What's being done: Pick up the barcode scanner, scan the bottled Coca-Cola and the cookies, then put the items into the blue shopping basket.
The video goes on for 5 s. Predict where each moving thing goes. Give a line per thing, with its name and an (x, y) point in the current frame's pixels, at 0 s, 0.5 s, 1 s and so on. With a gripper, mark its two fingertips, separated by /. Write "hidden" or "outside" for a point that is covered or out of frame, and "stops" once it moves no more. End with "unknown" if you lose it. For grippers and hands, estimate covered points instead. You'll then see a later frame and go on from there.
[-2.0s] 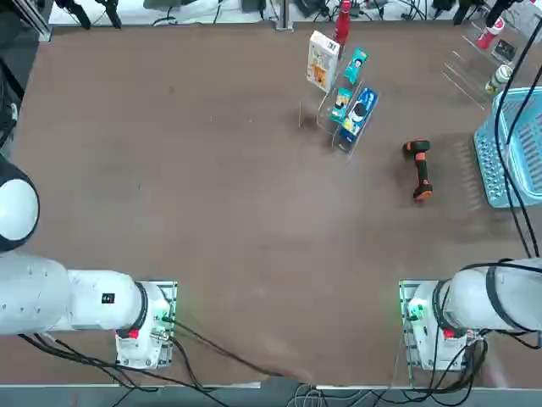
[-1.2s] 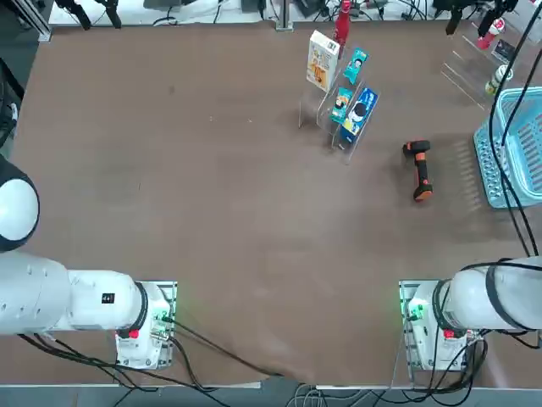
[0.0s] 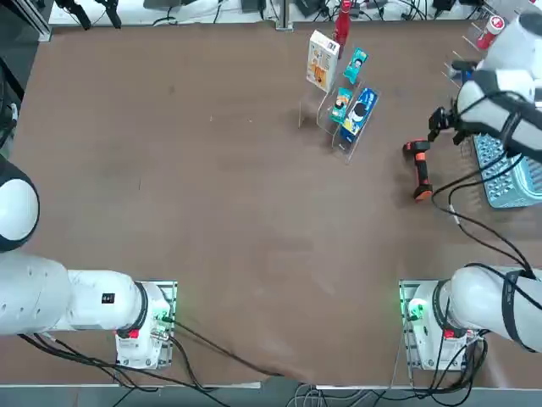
black and orange barcode scanner: (420, 168) (420, 168) (420, 168) (420, 168) (421, 165) (423, 159) (427, 112) (414, 69) (394, 69) (377, 72) (363, 77)
right gripper: (431, 139)/(456, 142) (425, 153)/(449, 156) (418, 161)/(441, 164) (414, 164)/(435, 167) (414, 164)/(430, 166) (417, 159)/(428, 161) (421, 109)/(432, 110) (411, 59)/(416, 68) (391, 60)/(394, 71) (375, 65)/(376, 76) (363, 69)/(362, 81)

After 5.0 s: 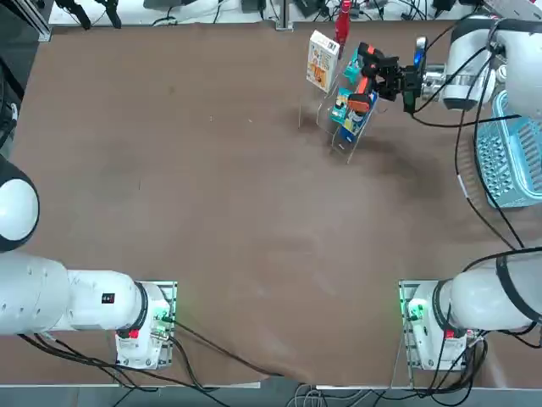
black and orange barcode scanner: (363, 77) (359, 81) (357, 81) (353, 85) (347, 111) (349, 109) (352, 99) (367, 92) (397, 113) (416, 133) (425, 142)
right gripper: (363, 69)/(362, 81) (360, 72)/(358, 84) (357, 73)/(356, 85) (354, 76)/(352, 88) (347, 102)/(346, 114) (349, 99)/(348, 111) (351, 90)/(351, 102) (364, 81)/(366, 92) (392, 103)/(398, 112) (409, 124)/(418, 129) (418, 136)/(428, 139)

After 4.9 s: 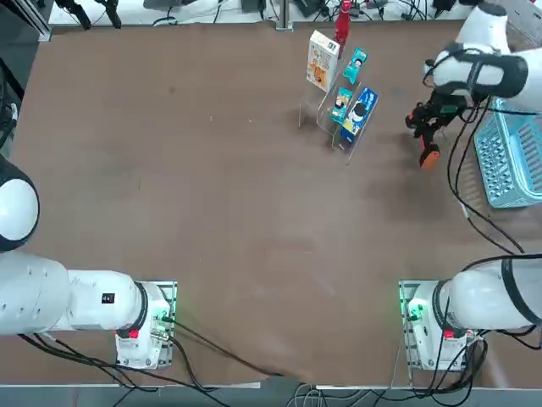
black and orange barcode scanner: (425, 139) (423, 152) (421, 159) (420, 162) stops
right gripper: (418, 132)/(428, 136) (417, 148)/(428, 151) (414, 158)/(426, 159) (419, 141)/(436, 142) (423, 125)/(446, 124) (420, 42)/(447, 38) (374, 20)/(396, 17) (347, 13)/(368, 11) (336, 13)/(359, 11) stops

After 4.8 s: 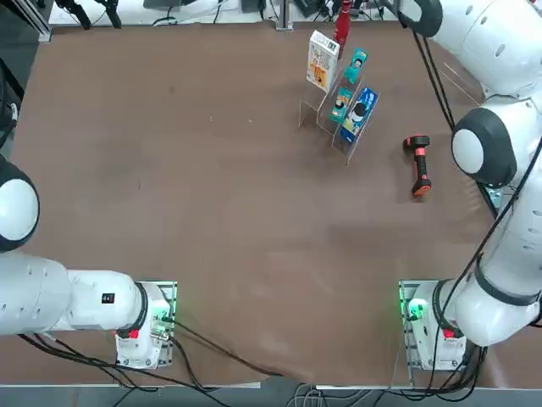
red Coca-Cola bottle: (342, 28) (342, 28) (342, 28) (342, 28) (342, 28) (366, 36) (418, 31) (470, 67) (521, 104) (536, 138) (532, 153)
right gripper: (334, 15)/(357, 14) (336, 15)/(355, 14) (338, 15)/(354, 14) (339, 14)/(353, 14) (340, 14)/(353, 14) (363, 17)/(377, 16) (418, 5)/(434, 7) outside outside outside outside

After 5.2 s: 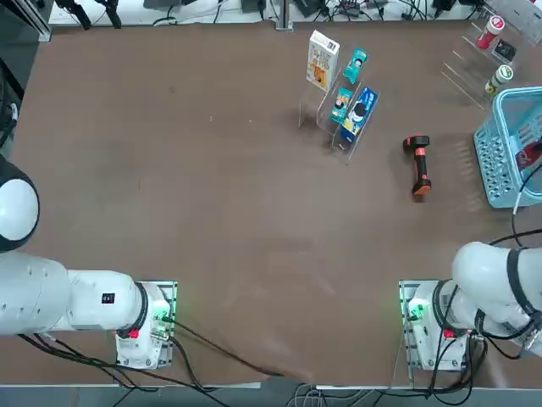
right gripper: outside outside outside outside outside (474, 27)/(499, 26) (356, 32)/(378, 24) (319, 41)/(340, 27) (315, 49)/(335, 33) (315, 54)/(334, 37) (318, 56)/(331, 41)

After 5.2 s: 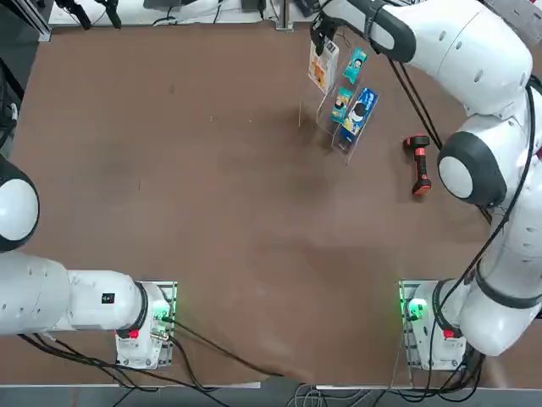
white and orange cookie box: (324, 63) (359, 40) (457, 39) (520, 74) (535, 113) (532, 144) (533, 151) (532, 155) (531, 159) stops
right gripper: (319, 55)/(329, 42) (356, 27)/(369, 17) (461, 17)/(474, 11) (511, 28)/(524, 20) outside outside (529, 147)/(540, 137) (527, 143)/(540, 143) (525, 139)/(540, 149) (525, 92)/(540, 101) (525, 61)/(540, 68)

